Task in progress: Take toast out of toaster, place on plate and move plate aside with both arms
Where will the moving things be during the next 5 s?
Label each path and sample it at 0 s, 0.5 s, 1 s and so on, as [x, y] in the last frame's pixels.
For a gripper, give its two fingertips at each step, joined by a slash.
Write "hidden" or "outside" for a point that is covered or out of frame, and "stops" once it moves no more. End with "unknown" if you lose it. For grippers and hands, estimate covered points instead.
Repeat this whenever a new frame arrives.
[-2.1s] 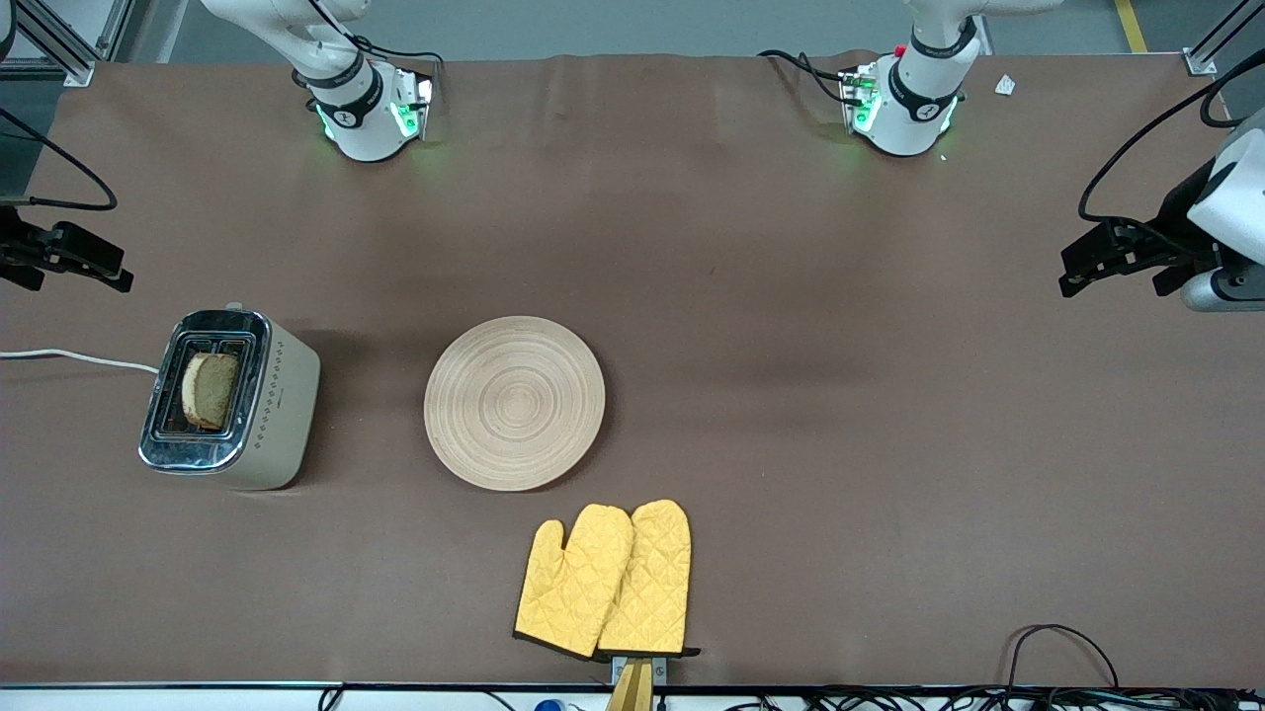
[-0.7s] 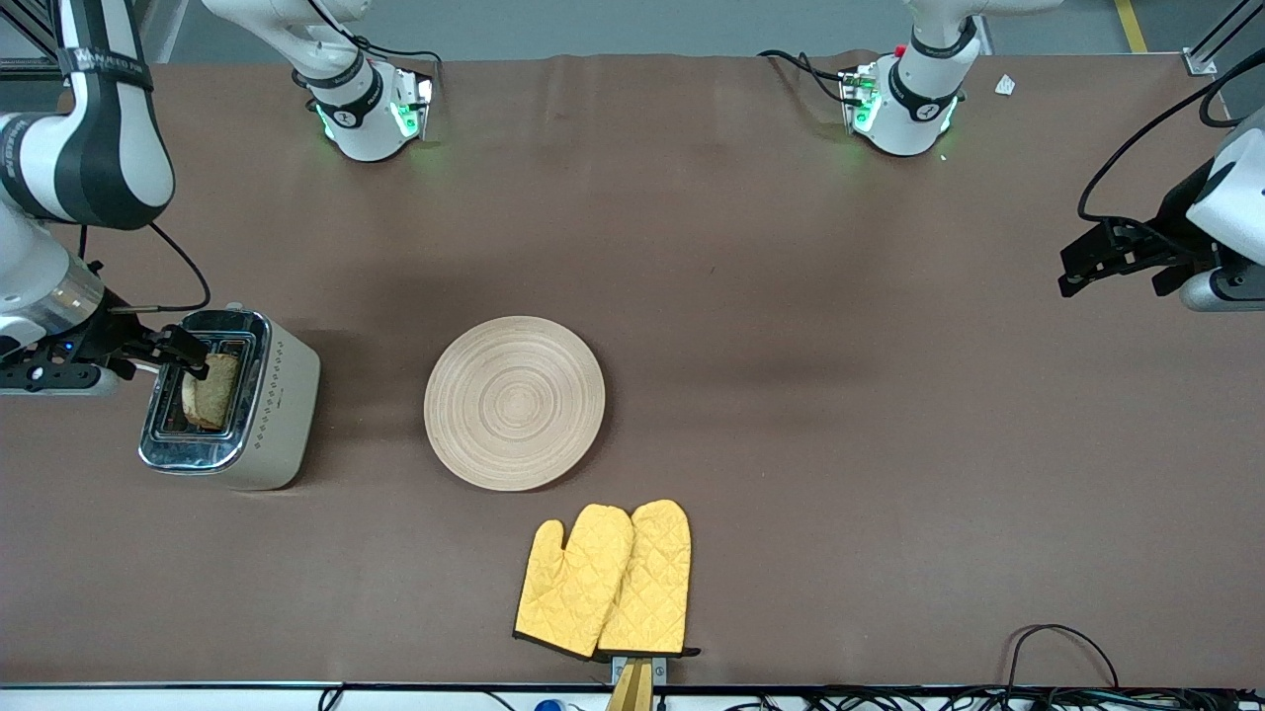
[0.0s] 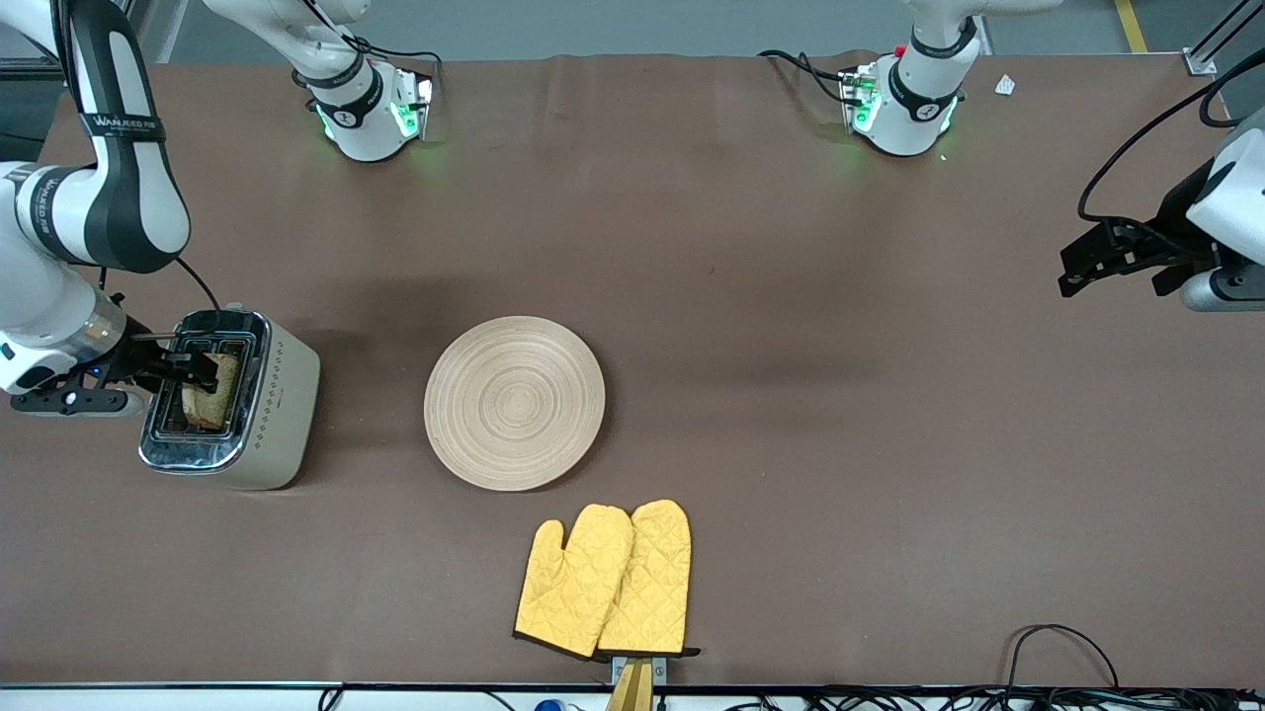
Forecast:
slice of toast: [221, 393] [216, 390] [195, 369] [244, 369] [360, 398] [403, 394] [447, 391] [477, 389] [484, 389] [476, 379] [476, 379]
robot's left gripper: [1067, 289]/[1153, 288] [1067, 289]/[1153, 288] [1067, 289]/[1153, 288] [1067, 289]/[1153, 288] [1067, 289]/[1153, 288] [1067, 289]/[1153, 288] [1067, 289]/[1153, 288] [1064, 292]/[1149, 291] [1064, 292]/[1149, 291] [1064, 292]/[1149, 291] [961, 286]/[1029, 293]
robot's right gripper: [158, 386]/[210, 386] [184, 387]/[194, 387] [135, 349]/[143, 349] [202, 363]/[209, 363] [372, 389]/[377, 388] [485, 368]/[490, 368] [475, 374]/[480, 374] [448, 380]/[452, 380] [451, 380]/[460, 379] [432, 378]/[470, 375] [356, 396]/[402, 389]

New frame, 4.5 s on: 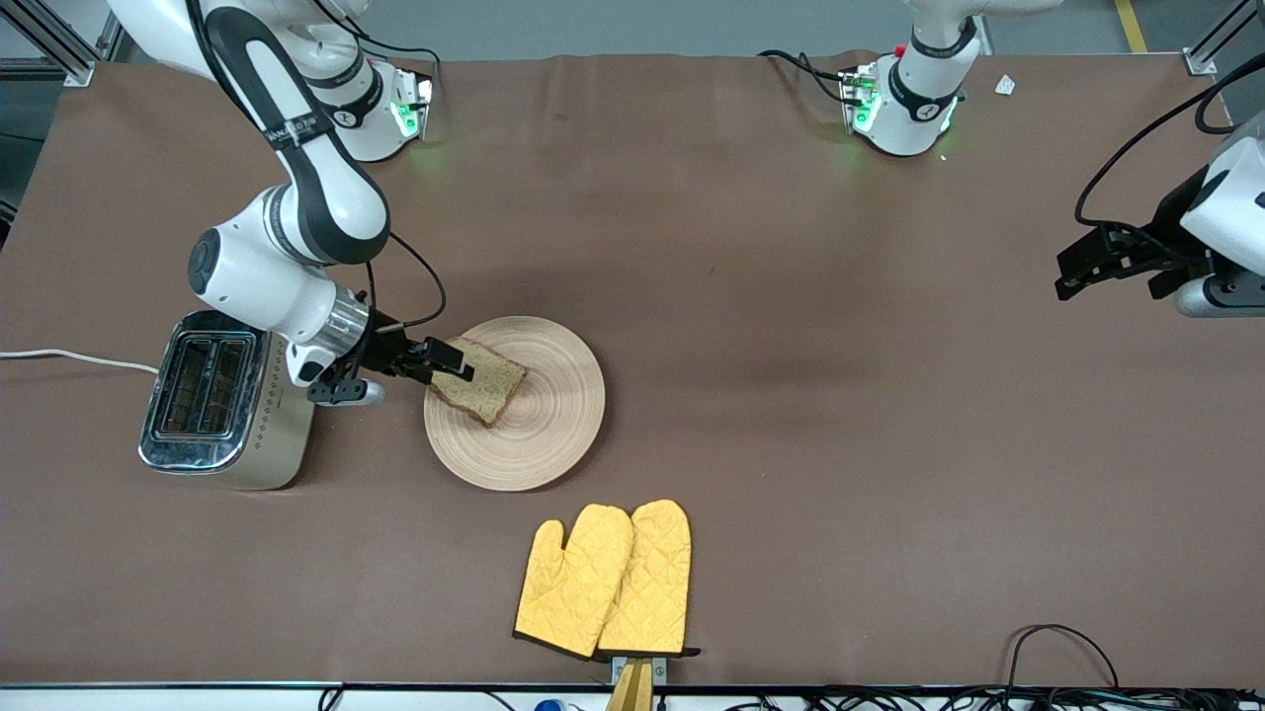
slice of toast: [476, 379] [476, 379] [476, 379] [476, 379] [474, 379] [467, 379] [460, 387] [507, 400] [625, 403] [760, 400] [836, 399]
round wooden plate: [514, 403] [514, 403] [514, 403] [514, 403] [512, 403] [503, 403] [498, 405] [548, 420] [667, 425] [805, 422] [880, 420]
robot's left gripper: [1064, 292]/[1149, 291] [964, 286]/[1032, 293] [728, 350]/[779, 358] [598, 391]/[639, 390] [577, 408]/[613, 404] [560, 401]/[588, 402] [565, 401]/[569, 402] [612, 426]/[615, 426] [739, 427]/[741, 429] [917, 432]/[918, 434] [961, 423]/[962, 425]
robot's right gripper: [432, 378]/[470, 376] [358, 396]/[404, 389] [201, 367]/[258, 358] [10, 326]/[95, 325] outside/[71, 298] outside/[82, 298] [17, 300]/[103, 295] [22, 296]/[108, 292] stops

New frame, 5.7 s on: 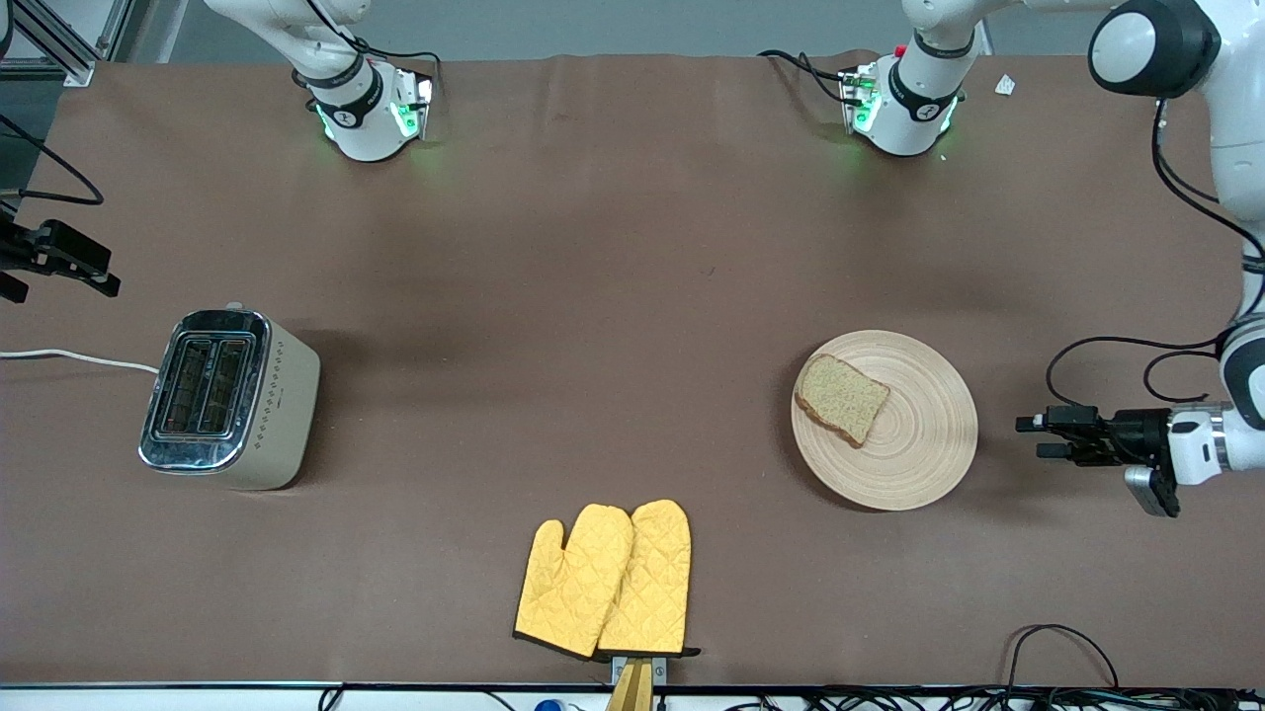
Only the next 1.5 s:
robot's left gripper: [1016, 427]/[1034, 450] [981, 427]/[1033, 454] [986, 367]/[1061, 389] [1033, 264]/[1120, 273]

